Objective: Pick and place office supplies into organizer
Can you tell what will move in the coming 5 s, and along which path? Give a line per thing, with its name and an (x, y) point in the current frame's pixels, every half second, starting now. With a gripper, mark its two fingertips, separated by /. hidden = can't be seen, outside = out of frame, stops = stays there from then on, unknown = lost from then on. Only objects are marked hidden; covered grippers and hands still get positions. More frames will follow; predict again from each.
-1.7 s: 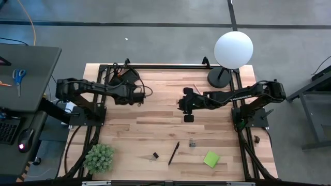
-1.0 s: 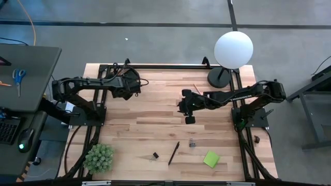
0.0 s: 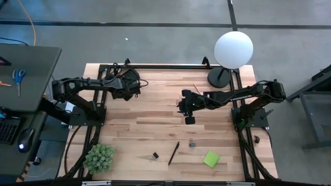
robot's left gripper: (116, 81)/(121, 87) (131, 90)/(135, 95) (156, 108)/(158, 113) (163, 115)/(164, 120) (165, 120)/(164, 125) (159, 138)/(158, 144) (156, 145)/(154, 150) stops
robot's right gripper: (177, 112)/(177, 107) (178, 114)/(177, 110) (184, 123)/(183, 119) (190, 134)/(189, 130) (192, 141)/(192, 136) (185, 147)/(188, 141) (188, 145)/(192, 141) (189, 147)/(196, 141) (190, 145)/(197, 140) (192, 146)/(198, 142) (194, 148)/(197, 145)

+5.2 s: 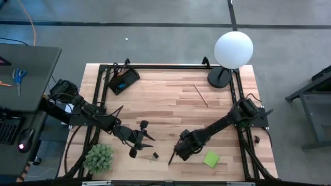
black binder clip with silver handles: hidden hidden hidden hidden hidden hidden (156, 131) (150, 115) hidden hidden hidden
robot's left gripper: (155, 141)/(153, 146) (156, 139)/(154, 144) (158, 137)/(156, 141) (157, 136)/(156, 140) (157, 137)/(156, 139) (156, 138)/(156, 139) (155, 132)/(155, 132) (146, 115)/(146, 115) (131, 98)/(131, 98) (121, 92)/(121, 92) (116, 86)/(116, 86)
robot's right gripper: (191, 148)/(194, 145) (171, 150)/(173, 146) (161, 145)/(163, 141) (161, 146)/(162, 141) (160, 144)/(161, 140) (159, 143)/(161, 139) (161, 140)/(162, 135) (170, 141)/(173, 134) (169, 138)/(172, 130) (170, 137)/(171, 129) (169, 136)/(171, 128)

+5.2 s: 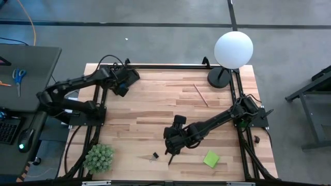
robot's left gripper: (115, 85)/(115, 85) (114, 83)/(117, 86) (121, 85)/(125, 89) (131, 88)/(131, 89) (127, 84)/(127, 84) (123, 84)/(123, 85) (120, 85)/(120, 85) (119, 82)/(119, 82) (120, 84)/(120, 84) (129, 84)/(129, 84) (131, 86)/(131, 86)

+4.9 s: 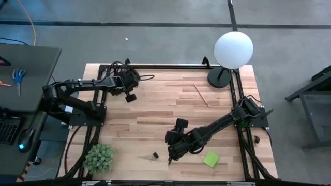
robot's left gripper: (131, 86)/(131, 86) (125, 85)/(125, 85) (131, 84)/(131, 84) (131, 85)/(131, 86) (127, 81)/(129, 85) (128, 82)/(130, 85) (125, 81)/(127, 83) (125, 84)/(126, 87) (125, 84)/(127, 87) (121, 83)/(122, 86) (121, 83)/(122, 86)

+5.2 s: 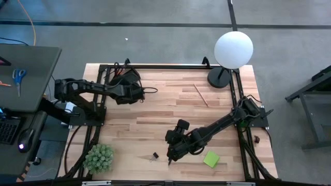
robot's left gripper: (127, 83)/(129, 85) (132, 88)/(134, 91) (141, 110)/(142, 114) (146, 131)/(146, 135) (147, 134)/(147, 138) (148, 136)/(148, 139) (148, 136)/(148, 140) (148, 136)/(148, 140) (149, 137)/(149, 141) (152, 139)/(152, 143) (154, 140)/(154, 145)
robot's right gripper: (169, 140)/(171, 132) (169, 141)/(172, 133) (171, 149)/(172, 140) (177, 152)/(176, 145) (176, 150)/(175, 146) (177, 148)/(177, 148) (177, 151)/(177, 148) (177, 151)/(177, 151) (178, 148)/(178, 147) (174, 144)/(174, 144) (173, 142)/(173, 142)

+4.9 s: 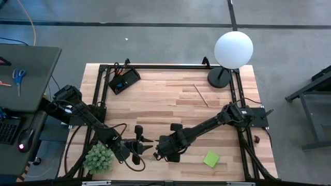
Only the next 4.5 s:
black pen: hidden hidden hidden hidden hidden hidden hidden (155, 147) (151, 147) (148, 148)
robot's left gripper: (154, 142)/(153, 146) (155, 136)/(154, 143) (159, 137)/(158, 142) (159, 136)/(159, 141) (162, 138)/(162, 139) (162, 139)/(162, 139) (158, 142)/(158, 142) (151, 146)/(151, 146) (146, 146)/(145, 147) (144, 148)/(144, 149)
robot's right gripper: (173, 141)/(173, 141) (173, 143)/(173, 143) (171, 142)/(172, 141) (170, 141)/(170, 141) (169, 141)/(169, 140) (169, 141)/(170, 139) (163, 143)/(163, 138) (158, 142)/(158, 138) (155, 150)/(154, 143) (146, 151)/(145, 146)

